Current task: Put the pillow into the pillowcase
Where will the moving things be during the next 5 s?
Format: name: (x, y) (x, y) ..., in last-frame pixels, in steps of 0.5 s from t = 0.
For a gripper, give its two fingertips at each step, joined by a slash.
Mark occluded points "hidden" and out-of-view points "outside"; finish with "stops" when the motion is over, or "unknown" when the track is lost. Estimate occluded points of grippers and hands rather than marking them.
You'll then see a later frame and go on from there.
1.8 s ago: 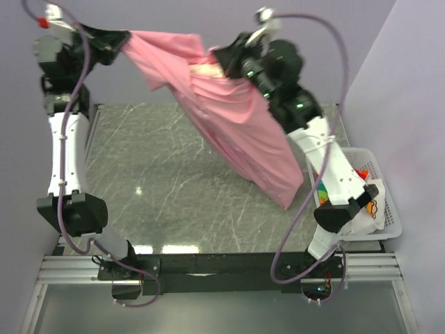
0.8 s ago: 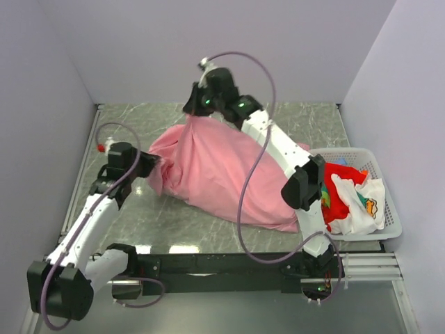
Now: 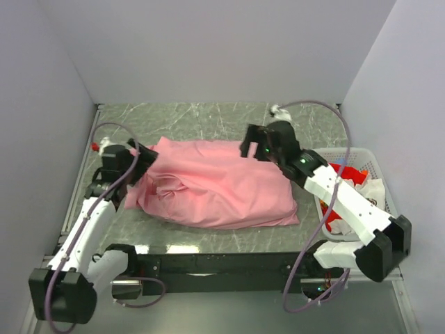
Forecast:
pink pillowcase: (217, 183) (219, 181) (232, 151) (230, 159) (230, 155) (235, 152) (241, 151) (241, 151) (242, 151) (246, 152) (243, 161)
robot's left gripper: (141, 170)/(155, 153) (161, 187)/(172, 178) (199, 174)/(200, 174) (151, 191)/(159, 178) (145, 187)/(156, 169) (160, 162)/(160, 162) (138, 189)/(148, 172) (157, 152)/(168, 142) (159, 177)/(168, 168) (170, 154)/(170, 154) (135, 161)/(144, 147)
robot's right gripper: (241, 147)/(264, 149) (253, 173)/(267, 176) (262, 124)/(262, 124) (241, 130)/(258, 132) (199, 206)/(215, 198) (229, 183)/(229, 183) (243, 195)/(253, 195) (214, 223)/(226, 218) (218, 211)/(219, 211) (220, 223)/(220, 223) (212, 263)/(219, 258)

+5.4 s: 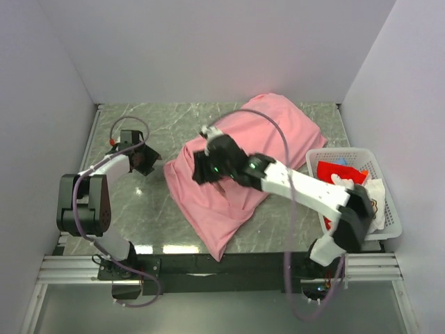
pink pillowcase: (243, 161) (243, 161) (243, 161) (243, 161) (243, 161) (244, 161) (246, 161) (246, 161) (248, 161) (253, 161) (255, 161)
cream pillow: (253, 148) (253, 148) (253, 148) (253, 148) (253, 148) (254, 148) (256, 148) (257, 148) (258, 148) (262, 148) (264, 148)
robot's left gripper: (153, 168)/(160, 159) (159, 168)/(162, 163) (161, 165)/(162, 164) (162, 165)/(162, 165) (160, 164)/(160, 164) (156, 165)/(162, 156) (172, 166)/(179, 154) (186, 158)/(186, 157) (166, 150)/(166, 150) (185, 165)/(195, 155) (213, 169)/(214, 169)
robot's right gripper: (192, 178)/(203, 175) (181, 154)/(189, 152) (185, 154)/(193, 152) (184, 163)/(189, 161) (186, 161)/(186, 161) (196, 141)/(196, 141) (216, 157)/(216, 157) (216, 157)/(216, 157) (211, 150)/(211, 150) (235, 154)/(235, 154) (235, 154)/(235, 154)

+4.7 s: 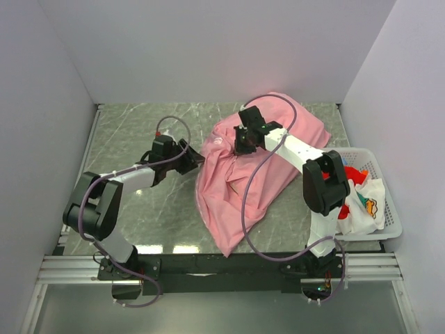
pink pillowcase: (255, 161) (255, 161) (246, 161) (240, 156) (238, 159) (238, 159) (236, 158) (231, 157) stops
cream pillow: (264, 148) (264, 148) (260, 148) (256, 146) (255, 145) hidden hidden hidden hidden hidden hidden
robot's left gripper: (198, 165)/(205, 159) (209, 172)/(209, 172) (165, 161)/(165, 161) (142, 164)/(147, 156) (168, 184)/(183, 173) (195, 215)/(209, 214) (179, 212)/(179, 212) (173, 219)/(173, 219) (172, 221)/(175, 219) (174, 183)/(190, 174) (192, 184)/(206, 179)
robot's right gripper: (236, 154)/(236, 154) (235, 154)/(235, 154) (207, 137)/(207, 137) (212, 134)/(223, 134) (229, 188)/(235, 186) (230, 198)/(237, 195) (215, 203)/(216, 203) (197, 183)/(203, 181) (209, 197)/(209, 197) (206, 199)/(206, 199) (206, 200)/(206, 200)

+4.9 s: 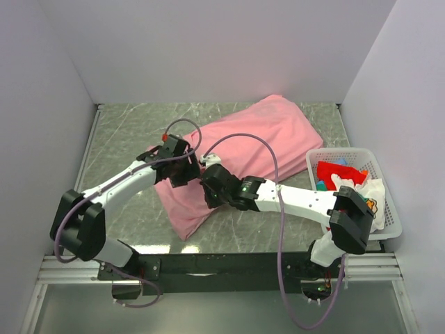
robot's left gripper: (188, 183)/(203, 177) (191, 181)/(195, 180) (185, 171)/(193, 168) (195, 180)/(205, 177) (195, 181)/(196, 181) (188, 173)/(188, 173) (202, 170)/(202, 170) (209, 171)/(209, 171) (211, 163)/(211, 163) stops
robot's right gripper: (206, 199)/(206, 199) (205, 201)/(205, 201) (205, 201)/(205, 201) (202, 203)/(202, 203) (202, 203)/(202, 203) (204, 200)/(204, 200) (214, 201)/(214, 201) (223, 210)/(225, 210) (234, 200)/(241, 200) (242, 204)/(242, 204) (231, 196)/(242, 198)

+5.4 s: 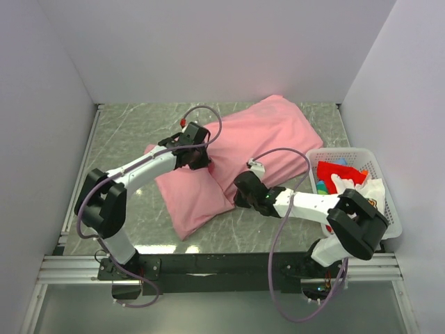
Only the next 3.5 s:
robot's left gripper: (208, 165)/(208, 165) (208, 163)/(208, 163) (208, 164)/(208, 164) (210, 167)/(219, 165) (213, 167)/(213, 167) (203, 169)/(218, 165) (182, 150)/(204, 145) (166, 166)/(188, 161)
robot's right gripper: (235, 198)/(235, 198) (240, 208)/(240, 208) (245, 210)/(245, 210) (245, 214)/(249, 215) (243, 199)/(248, 200) (241, 197)/(250, 197) (233, 179)/(256, 180) (230, 174)/(253, 175)

